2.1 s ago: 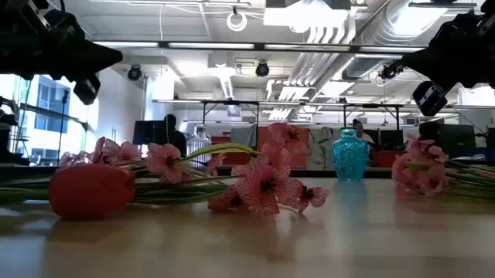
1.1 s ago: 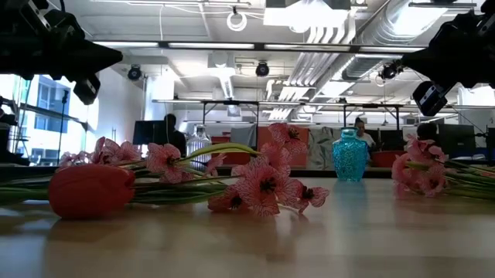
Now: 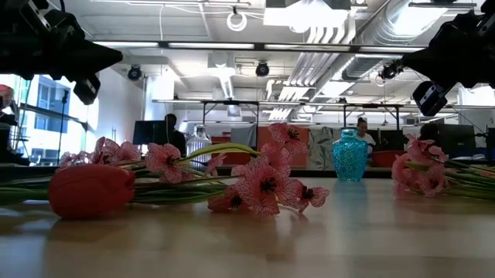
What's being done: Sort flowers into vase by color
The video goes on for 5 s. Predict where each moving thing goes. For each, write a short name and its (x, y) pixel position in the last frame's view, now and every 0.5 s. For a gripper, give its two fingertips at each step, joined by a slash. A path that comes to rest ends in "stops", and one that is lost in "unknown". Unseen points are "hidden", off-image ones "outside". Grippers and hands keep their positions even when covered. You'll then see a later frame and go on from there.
pink flower bunch: (442, 171) (442, 171) (442, 171) (442, 171) (442, 172) (441, 172) (436, 169) (424, 156) hidden (214, 27) (206, 40)
robot's right gripper: (402, 63)/(402, 63) (402, 63)/(402, 63) (394, 22)/(394, 22) outside outside outside outside (487, 129)/(487, 130) outside (209, 14)/(209, 14) (204, 30)/(204, 30)

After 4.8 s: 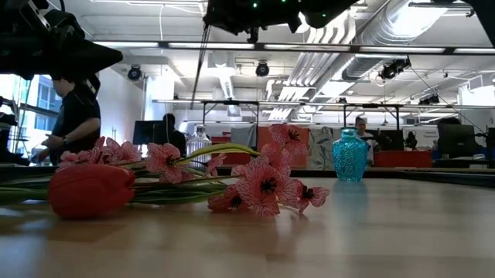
pink flower bunch: (203, 39) (210, 42) (209, 47) (208, 51) (207, 60) (207, 67) (199, 66) (193, 65) (189, 63) stops
robot's right gripper: (204, 21)/(204, 21) (208, 36)/(208, 36) (204, 47)/(204, 47) (203, 65)/(203, 65) (201, 76)/(201, 76) (201, 83)/(202, 83) (190, 79)/(200, 86) (189, 86)/(206, 95) (202, 77)/(216, 84) (239, 74)/(248, 77) (269, 59)/(272, 70)

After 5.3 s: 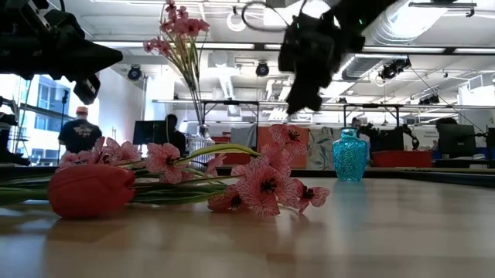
pink flower bunch: (120, 167) (120, 167) (120, 167) (121, 167) (121, 167) (108, 165) (76, 160) (110, 137) (188, 121) (251, 107) hidden
robot's left gripper: (121, 58)/(121, 58) (121, 58)/(121, 58) (121, 58)/(121, 58) (121, 58)/(121, 58) (121, 58)/(121, 58) (121, 58)/(121, 58) (121, 58)/(121, 58) (121, 58)/(121, 58) (121, 58)/(121, 58) (121, 58)/(121, 58) (120, 27)/(120, 27)
robot's right gripper: (288, 102)/(288, 113) (268, 115)/(266, 124) (181, 125)/(194, 135) (123, 170)/(147, 169) (117, 153)/(138, 154) (124, 176)/(143, 176) (140, 168)/(142, 168) (178, 132)/(178, 132) (241, 119)/(241, 119) (357, 77)/(357, 77) outside

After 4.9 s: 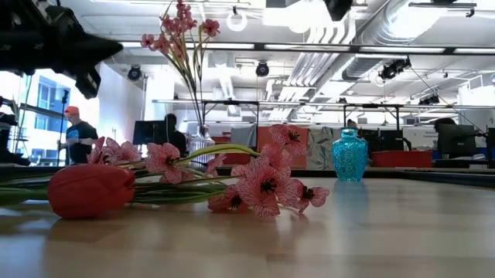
pink flower bunch: hidden hidden hidden hidden hidden hidden (161, 27) (147, 22) (179, 4) (184, 5) (183, 7)
robot's left gripper: (122, 45)/(122, 45) outside outside outside outside outside outside (148, 9)/(148, 9) outside outside outside
robot's right gripper: outside outside outside outside outside outside outside outside (235, 74)/(235, 74) (203, 86)/(203, 86) (182, 82)/(182, 82)

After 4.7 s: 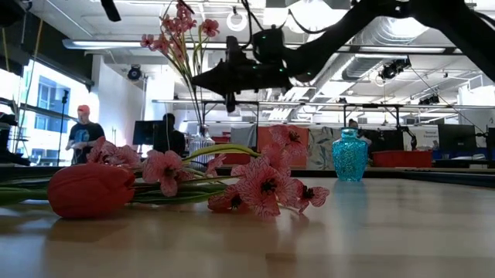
pink flower bunch: (186, 62) (194, 72) (198, 77) (196, 77) (199, 82) stops
pink flower bunch: (184, 5) (183, 8) (181, 12) (176, 12) (164, 15) (162, 28) (172, 33) (179, 38) (180, 43) (181, 47) (183, 53)
robot's left gripper: outside outside outside outside outside (157, 2)/(157, 2) (182, 18)/(182, 18) (185, 44)/(185, 44) (189, 56)/(189, 56) (191, 65)/(191, 65) (193, 75)/(193, 75)
robot's right gripper: (191, 81)/(191, 81) (186, 82)/(186, 82) (194, 75)/(194, 75) (186, 68)/(186, 68) (190, 55)/(190, 55) (218, 38)/(218, 38) (255, 20)/(255, 20) (292, 25)/(292, 25) (303, 30)/(303, 30) stops

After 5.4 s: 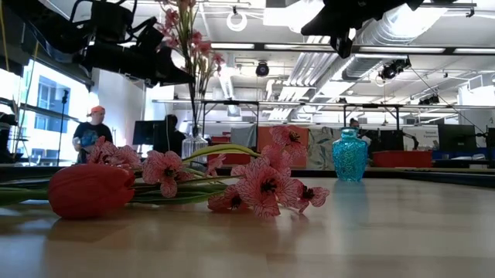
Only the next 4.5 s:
pink flower bunch: (200, 80) (200, 80) (203, 81) (206, 82) (209, 83) (209, 83) (212, 83) stops
pink flower bunch: (183, 56) (179, 56) (191, 56) (196, 57) (202, 59) (202, 59) (206, 60) (210, 60) (206, 60) (202, 60)
robot's left gripper: (194, 80)/(194, 80) (194, 83)/(197, 80) (199, 68)/(203, 65) (204, 83)/(210, 81) (205, 66)/(210, 64) (200, 73)/(205, 71) (202, 79)/(207, 78) (205, 69)/(209, 68) (197, 79)/(202, 77) (189, 79)/(194, 76)
robot's right gripper: (302, 33)/(302, 33) (301, 36)/(301, 36) (301, 36)/(301, 36) (301, 37)/(301, 37) (275, 18)/(275, 18) (260, 31)/(260, 31) (259, 25)/(259, 25) stops

